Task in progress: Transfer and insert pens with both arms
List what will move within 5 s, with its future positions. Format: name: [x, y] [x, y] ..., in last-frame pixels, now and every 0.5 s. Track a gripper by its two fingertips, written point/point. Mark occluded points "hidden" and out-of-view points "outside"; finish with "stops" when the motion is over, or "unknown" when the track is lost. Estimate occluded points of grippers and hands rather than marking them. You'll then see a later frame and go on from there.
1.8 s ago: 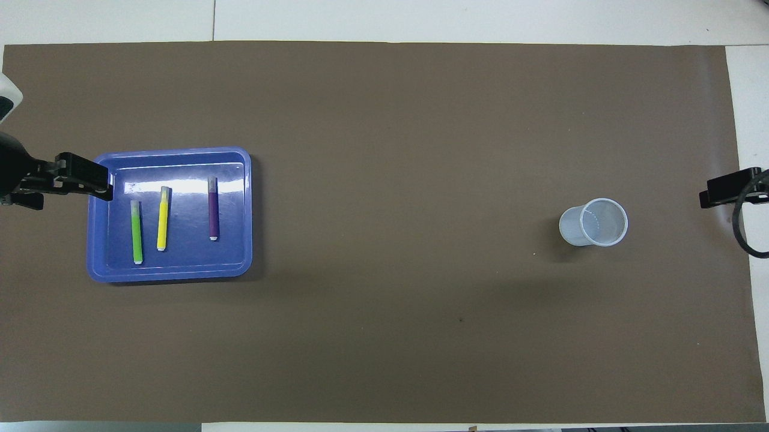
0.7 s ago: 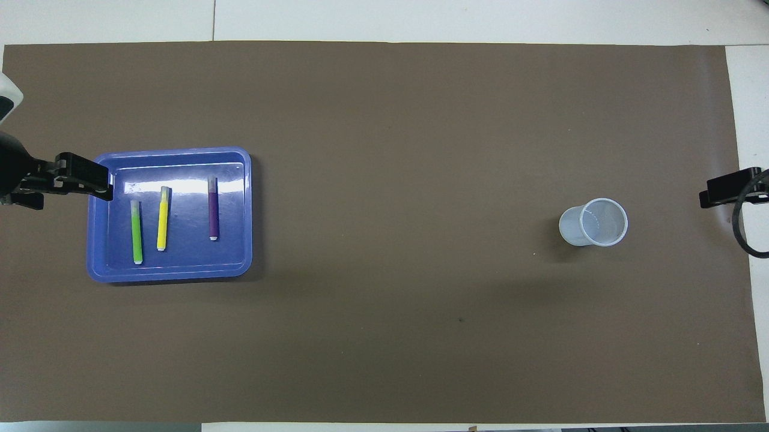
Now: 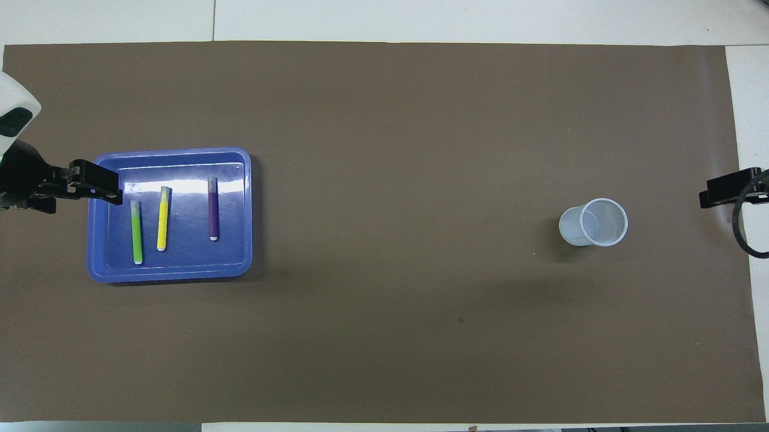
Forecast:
green pen: [136, 232] [136, 232] [136, 232] [136, 232] [136, 232] [134, 233] [131, 233] [129, 229] [148, 223] [208, 216] [279, 212]
robot's left gripper: [119, 198]/[56, 206] [121, 215]/[68, 220] [133, 220]/[89, 220] [149, 220]/[111, 220] [149, 222]/[118, 222] [144, 221]/[127, 221] [140, 221]/[133, 221] [132, 215]/[125, 215] [154, 205]/[146, 207] [204, 200]/[197, 206] [271, 199]/[267, 209]
robot's right gripper: outside/[712, 198] outside/[712, 198] outside/[712, 198] outside/[712, 198] outside/[712, 198] outside/[712, 198] outside/[712, 198] outside/[712, 198] outside/[712, 198] outside/[712, 199] [729, 208]/[664, 213]

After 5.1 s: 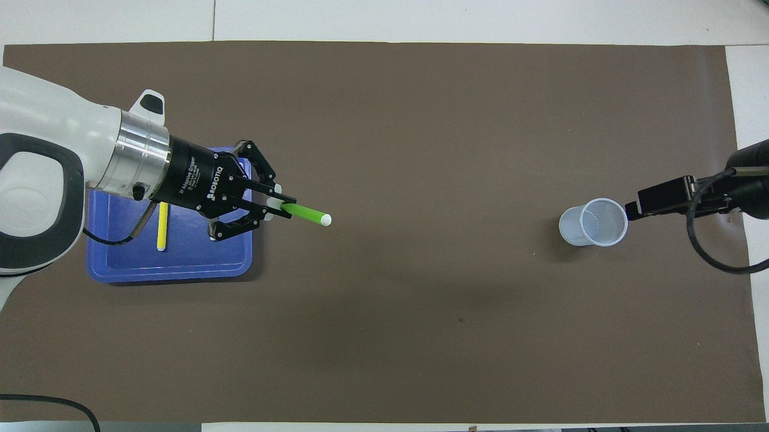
green pen: [299, 211] [360, 221] [400, 220] [400, 212] [400, 212] [400, 212] [400, 211] [400, 210] [399, 208] [399, 208] [412, 212]
robot's left gripper: [289, 202]/[286, 213] [351, 215]/[349, 226] [385, 219]/[386, 229] [384, 212]/[385, 223] [385, 213]/[387, 223] [384, 211]/[386, 221] [384, 210]/[386, 221] [384, 208]/[386, 218] [384, 207]/[386, 218] [383, 206]/[385, 216] [380, 194]/[385, 225]
robot's right gripper: [698, 210]/[639, 212] [606, 213]/[561, 193] [525, 208]/[478, 184] [490, 215]/[445, 194] [468, 213]/[428, 193] [442, 216]/[409, 202] [439, 210]/[412, 198] [428, 205]/[402, 193] [423, 204]/[401, 193] [418, 201]/[409, 197] [429, 204]/[420, 201]

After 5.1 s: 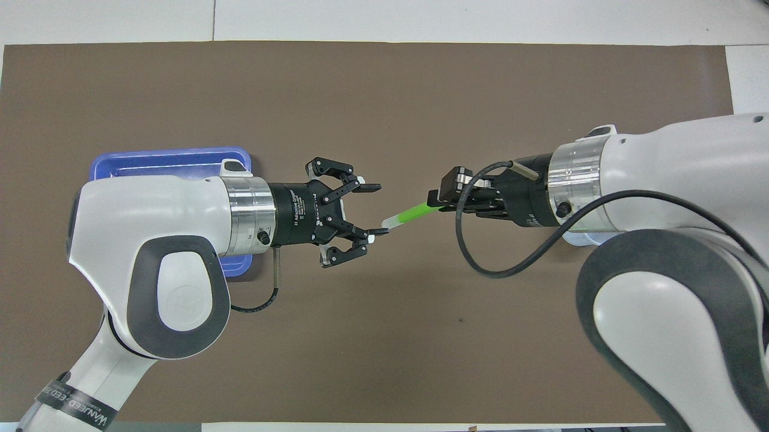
green pen: [415, 212] [544, 204] [614, 204] [608, 218] [601, 224] [594, 218] stops
robot's left gripper: [378, 191]/[385, 228] [321, 151]/[329, 210] [243, 154]/[229, 207] [180, 166]/[149, 205] [171, 187]/[129, 200] [176, 200]/[139, 193] [175, 207]/[144, 201] [175, 210]/[150, 204] [166, 207]/[159, 205] [165, 207]/[158, 206] [170, 197]/[163, 197]
robot's right gripper: [437, 204]/[428, 200] [566, 188]/[557, 189] [638, 185]/[628, 190] [635, 198]/[626, 203] [622, 206]/[613, 211] [657, 168]/[612, 194] [600, 176]/[552, 188] [529, 200]/[486, 181] [504, 206]/[464, 180] [482, 215]/[441, 186] [464, 218]/[424, 187]

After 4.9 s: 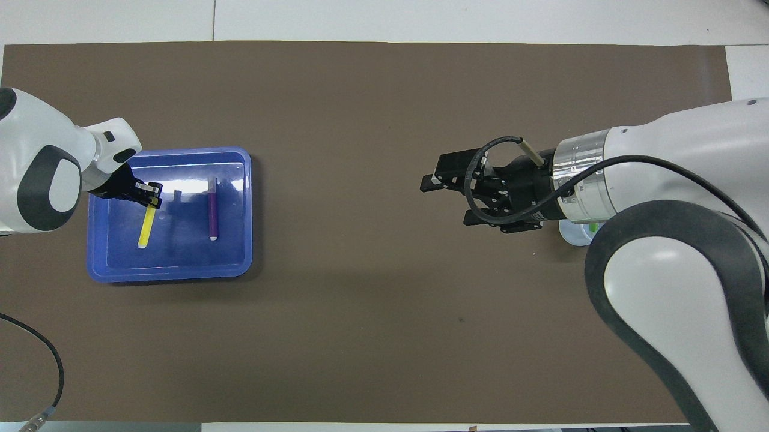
yellow pen: [150, 216] [209, 206] [289, 190] [353, 194] [365, 202] [369, 204] [369, 203] [367, 201] stops
robot's left gripper: [165, 199]/[157, 199] [225, 188]/[218, 194] [290, 178]/[287, 188] [349, 195]/[348, 205] [353, 203]/[353, 214] [359, 204]/[361, 214] [358, 203]/[360, 213] [356, 201]/[358, 211] [356, 200]/[358, 210] [356, 200]/[357, 210] [349, 182]/[356, 225]
robot's right gripper: [464, 218]/[423, 187] [465, 217]/[424, 186] [451, 210]/[414, 176] [417, 210]/[379, 176] [414, 208]/[377, 176] [403, 207]/[375, 183] [396, 204]/[376, 188] [396, 201]/[381, 187] [396, 201]/[382, 189] [394, 198]/[386, 192] [395, 197]/[388, 191]

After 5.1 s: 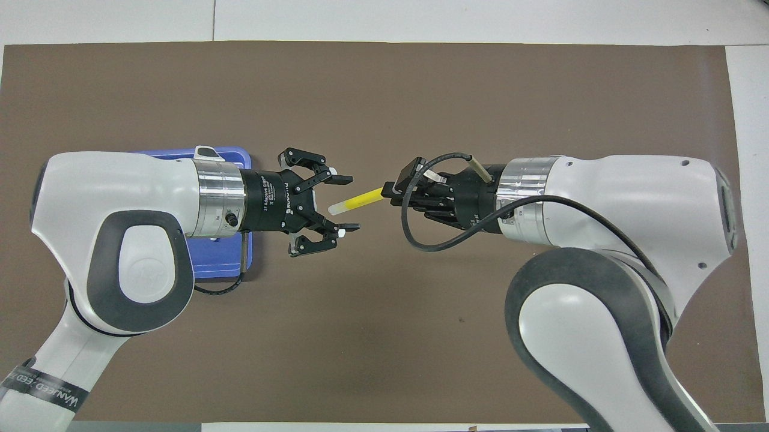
yellow pen: [362, 199] [502, 206] [600, 204] [619, 209] [598, 218] [593, 220] [592, 221] [592, 221] hidden hidden hidden
robot's left gripper: [347, 179]/[355, 228] [342, 172]/[350, 229] [320, 178]/[313, 233] [253, 180]/[227, 220] [223, 198]/[184, 213] [223, 207]/[185, 207] [234, 198]/[200, 194] [225, 198]/[204, 195] [217, 197]/[210, 195] [206, 199]/[199, 198] [215, 187]/[207, 190]
robot's right gripper: [400, 196]/[393, 190] [521, 197]/[512, 196] [641, 192]/[632, 198] [629, 196]/[622, 204] [637, 194]/[622, 212] [649, 166]/[610, 207] [640, 220]/[601, 232] [546, 235]/[498, 230] [524, 235]/[484, 220] [512, 224]/[471, 203] [475, 224]/[433, 199]

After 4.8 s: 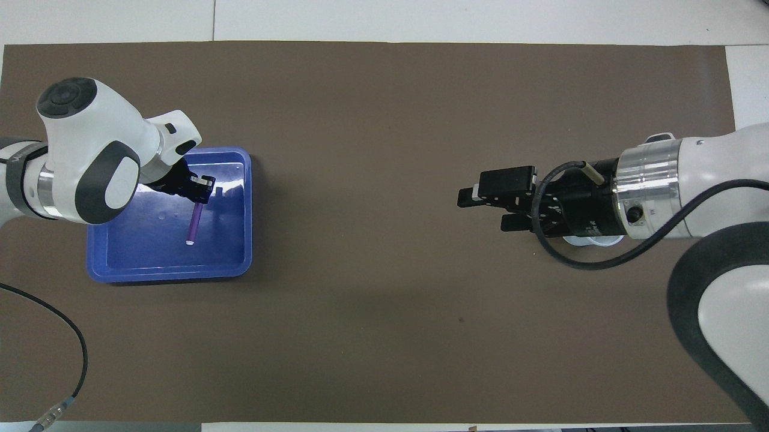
purple pen: [197, 212] [244, 197] [292, 182] [360, 201] [368, 205] [373, 204] stops
robot's left gripper: [207, 197]/[200, 197] [243, 182]/[236, 188] [295, 171]/[292, 181] [348, 197]/[346, 208] [356, 202]/[356, 213] [359, 201]/[359, 211] stops
robot's right gripper: [484, 223]/[442, 200] [478, 217]/[436, 191] [462, 213]/[422, 184] [434, 216]/[395, 182] [429, 213]/[395, 184] [417, 214]/[389, 192] [411, 213]/[388, 195] [407, 209]/[390, 196] [408, 201]/[391, 187] stops

